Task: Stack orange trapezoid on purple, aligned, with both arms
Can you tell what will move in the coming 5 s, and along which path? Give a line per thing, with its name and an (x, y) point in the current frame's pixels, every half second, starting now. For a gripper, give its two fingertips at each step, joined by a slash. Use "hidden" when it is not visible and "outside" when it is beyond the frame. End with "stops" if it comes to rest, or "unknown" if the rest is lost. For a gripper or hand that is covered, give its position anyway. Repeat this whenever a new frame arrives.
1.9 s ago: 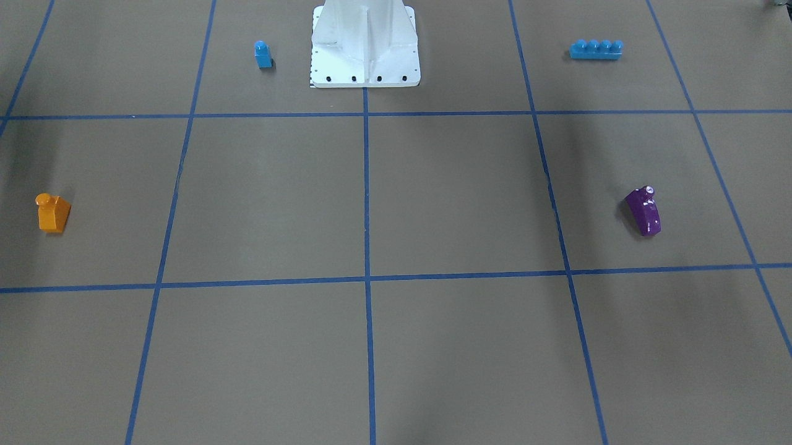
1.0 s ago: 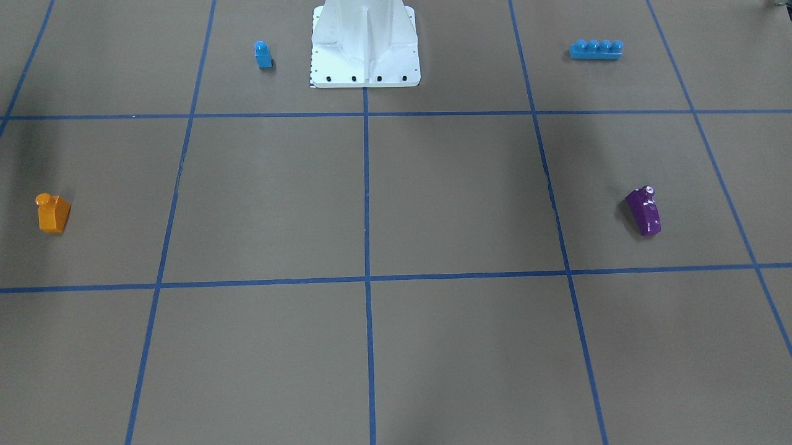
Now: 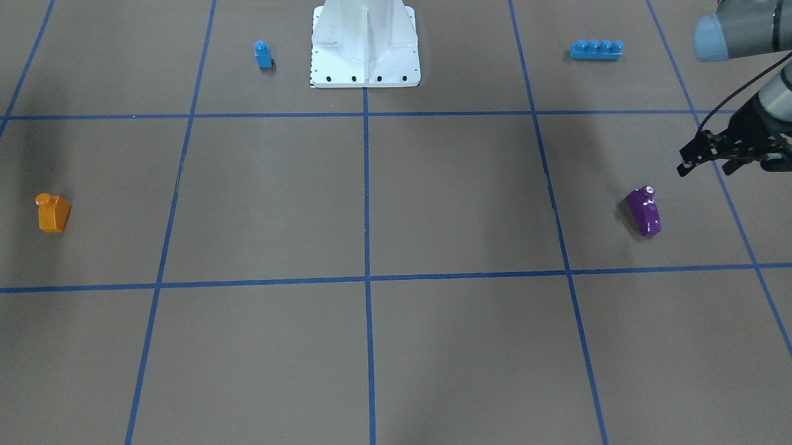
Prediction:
purple trapezoid block: (643, 211) (643, 211) (642, 211) (641, 211) (627, 209) (578, 209) (486, 222) (395, 234) (360, 240) stops
robot's left gripper: (726, 173)/(683, 174) (678, 187)/(638, 191) (667, 205)/(627, 208) (649, 206)/(622, 208) (632, 201)/(617, 201) (587, 204)/(571, 199) (478, 209)/(464, 199) (382, 230)/(369, 219) (375, 239)/(362, 229) (376, 238)/(364, 229) (384, 244)/(357, 223)

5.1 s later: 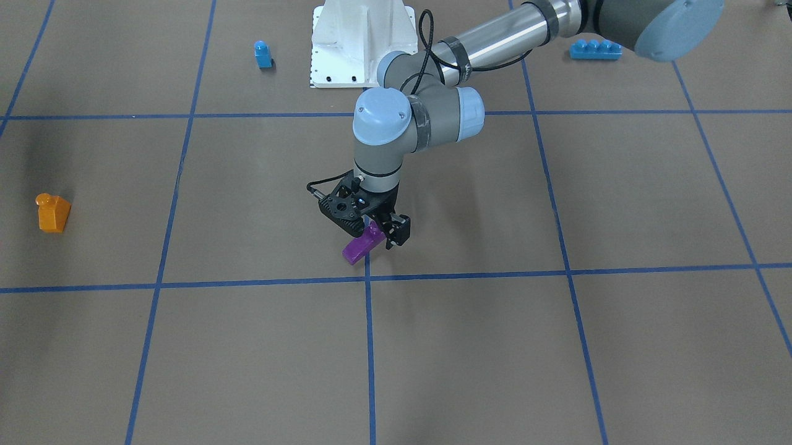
orange trapezoid block: (53, 214) (53, 214) (53, 214) (53, 214) (53, 214) (53, 214) (55, 214) (104, 226) (173, 244) (268, 251) (313, 237)
robot's left gripper: (385, 245)/(356, 222) (398, 249)/(360, 222) (422, 226)/(378, 200) (429, 225)/(384, 200) (433, 226)/(388, 202) (434, 227)/(389, 202) (434, 226)/(389, 201) (457, 221)/(411, 197) (541, 225)/(490, 207) (667, 206)/(612, 195) (763, 189)/(705, 178)
robot's right gripper: outside outside (23, 199)/outside (57, 202)/(10, 202) (72, 211)/(26, 211) (76, 211)/(35, 212) (70, 210)/(47, 210) (66, 213)/(49, 213) (127, 243)/(109, 240) (279, 250)/(263, 241) (360, 227)/(347, 215)

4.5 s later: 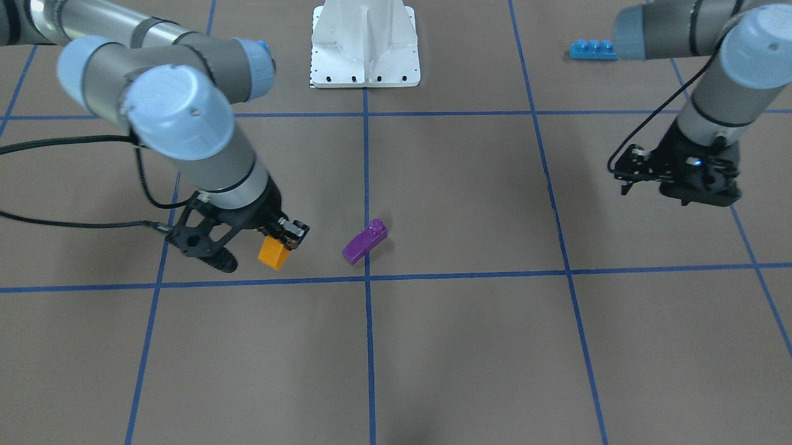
orange trapezoid block: (276, 250) (315, 236) (353, 223) (370, 218) (368, 219) (367, 220) (368, 220) (370, 220) (369, 222) stops
robot's left gripper: (673, 204)/(618, 194) (764, 188)/(706, 177) stops
robot's right gripper: (285, 249)/(268, 240) (361, 227)/(349, 214) (384, 219)/(374, 207) (385, 222)/(375, 210) (382, 225)/(372, 212) (381, 225)/(371, 213) (382, 225)/(372, 212) (384, 225)/(374, 212) (385, 228)/(375, 215) stops

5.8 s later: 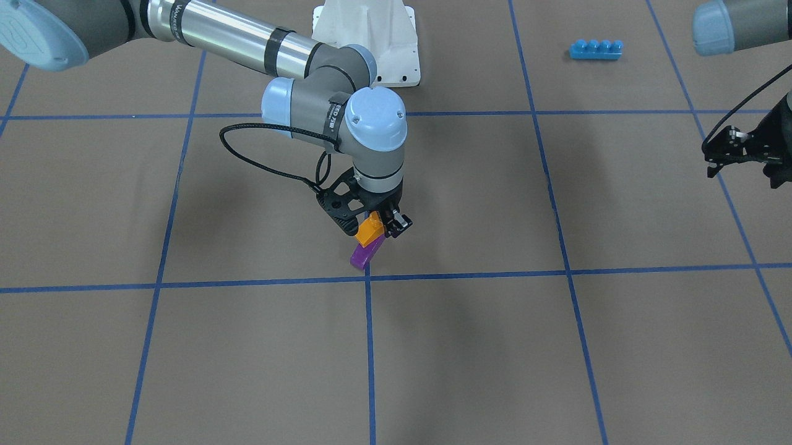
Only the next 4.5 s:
robot's left gripper: (769, 186)/(711, 175) (769, 186)/(711, 175) (772, 181)/(715, 170) outside/(770, 157) outside stops
robot's right gripper: (390, 235)/(377, 221) (403, 236)/(372, 205) (354, 191)/(307, 165) (149, 192)/(87, 181) outside outside outside outside stops

